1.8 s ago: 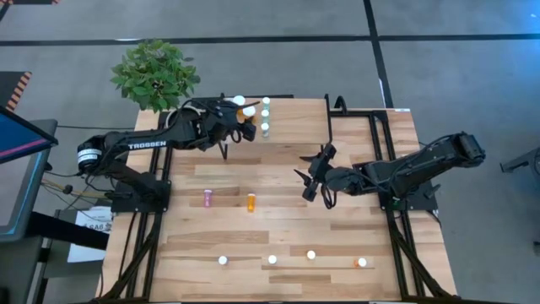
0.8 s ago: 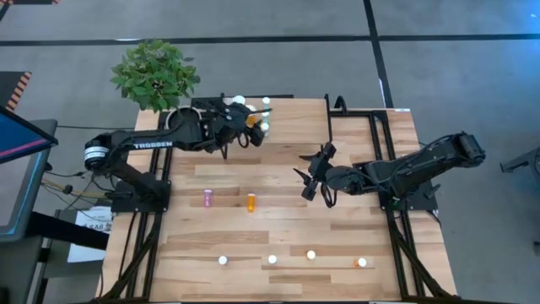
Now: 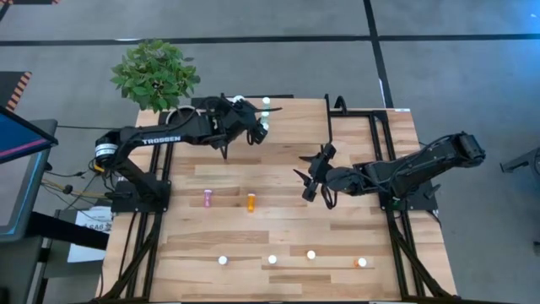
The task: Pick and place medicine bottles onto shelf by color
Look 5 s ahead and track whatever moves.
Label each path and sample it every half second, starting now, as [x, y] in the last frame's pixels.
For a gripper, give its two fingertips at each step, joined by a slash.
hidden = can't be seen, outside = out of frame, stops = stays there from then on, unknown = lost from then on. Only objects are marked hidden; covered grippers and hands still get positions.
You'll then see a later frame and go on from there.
large orange pill bottle: hidden [250, 115] [250, 115] [248, 113] [248, 113] [248, 112] [258, 115] [265, 117] stops
small green pill bottle: [265, 117] [265, 117] [265, 117] [265, 117] [265, 117] [265, 117] [285, 119] [300, 121] [300, 121] hidden [300, 121]
robot's left gripper: [245, 107]/[259, 118] [244, 112]/[258, 122] [242, 110]/[256, 119] [241, 109]/[255, 116] [242, 108]/[256, 116] [244, 107]/[257, 115] [245, 109]/[259, 117] [247, 110]/[260, 119] [242, 101]/[254, 115] [238, 117]/[244, 135] [236, 118]/[244, 135]
robot's right gripper: [293, 169]/[299, 157] [293, 171]/[299, 159] [293, 168]/[299, 156] [293, 168]/[299, 156] [293, 168]/[299, 156] [293, 168]/[299, 156] [293, 168]/[299, 156] [293, 167]/[299, 155] [288, 140]/[294, 128] [292, 121]/[296, 110] [271, 117]/[273, 107]

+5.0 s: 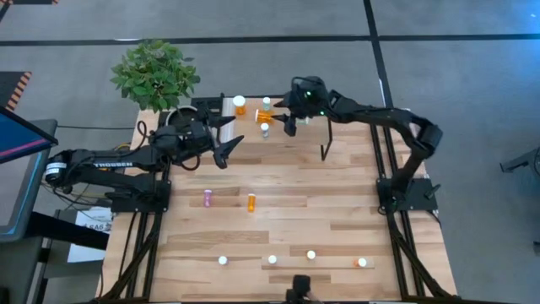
robot's right gripper: [271, 117]/[273, 107] [269, 122]/[271, 112] [269, 122]/[271, 112] [271, 123]/[274, 113] [268, 123]/[271, 113] [269, 122]/[271, 113] [270, 121]/[271, 116] [270, 121]/[272, 114] [274, 115]/[277, 108] [269, 126]/[271, 114] [263, 134]/[265, 121]

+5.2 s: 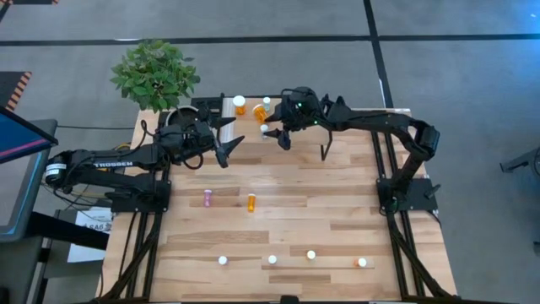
small green pill bottle: [264, 132] [264, 132] [264, 132] [265, 130] [266, 129] [266, 127] [267, 126] [277, 125] [282, 126] [286, 126] [289, 127]
robot's right gripper: [263, 133]/[265, 120] [263, 130]/[265, 118] [262, 131]/[265, 118] [262, 130]/[266, 118] [259, 137]/[263, 125] [260, 136]/[263, 126] [264, 131]/[266, 125] [274, 131]/[275, 126] [284, 129]/[286, 124] stops

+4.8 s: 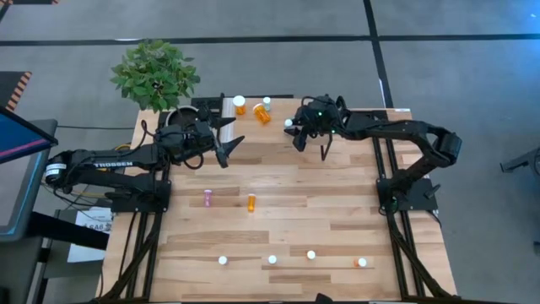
robot's right gripper: [283, 130]/[287, 123] [283, 130]/[287, 120] [284, 124]/[290, 115] [281, 122]/[286, 112] [263, 123]/[268, 111] [257, 122]/[263, 111] [259, 121]/[267, 111] stops

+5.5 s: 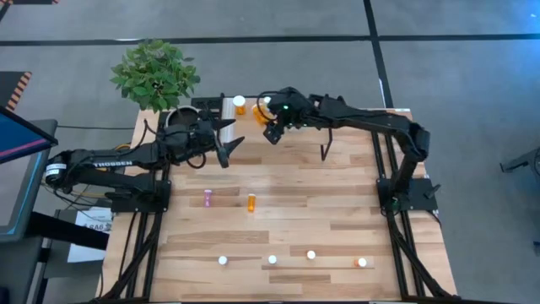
robot's left gripper: [236, 121]/[244, 137] [253, 113]/[262, 129] [261, 105]/[271, 124] [254, 103]/[263, 122] [256, 104]/[264, 123] [257, 103]/[265, 122] [257, 101]/[265, 120] [258, 102]/[265, 121] [257, 105]/[264, 121] [257, 107]/[262, 121] [257, 109]/[261, 125]
robot's right gripper: [264, 124]/[273, 113] [283, 125]/[292, 114] [291, 131]/[299, 119] stops

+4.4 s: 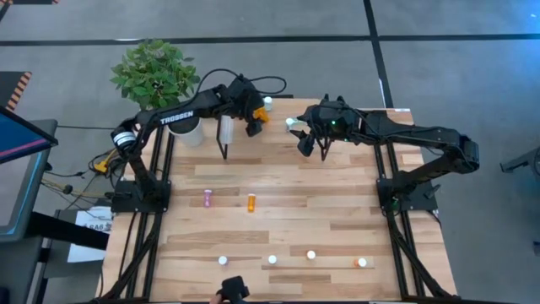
large orange pill bottle: [260, 114] hidden hidden [254, 135] [264, 144] [273, 151] [274, 152] [273, 151] [271, 149] [272, 143] [272, 140]
robot's left gripper: [257, 107]/[262, 121] [258, 109]/[262, 125] [258, 115]/[259, 133] [251, 125]/[256, 143] [265, 141]/[269, 158] [270, 143]/[273, 160] [271, 145]/[275, 161] [268, 143]/[271, 159] [267, 142]/[271, 158] [263, 136]/[270, 159] [260, 129]/[264, 151]
robot's right gripper: [290, 132]/[297, 119] [290, 132]/[297, 119] [293, 131]/[300, 117] [293, 144]/[293, 130] [280, 149]/[280, 137] [281, 154]/[279, 143] [275, 156]/[273, 146] [267, 162]/[264, 153] [267, 159]/[265, 152] [268, 149]/[266, 142] [267, 152]/[265, 143]

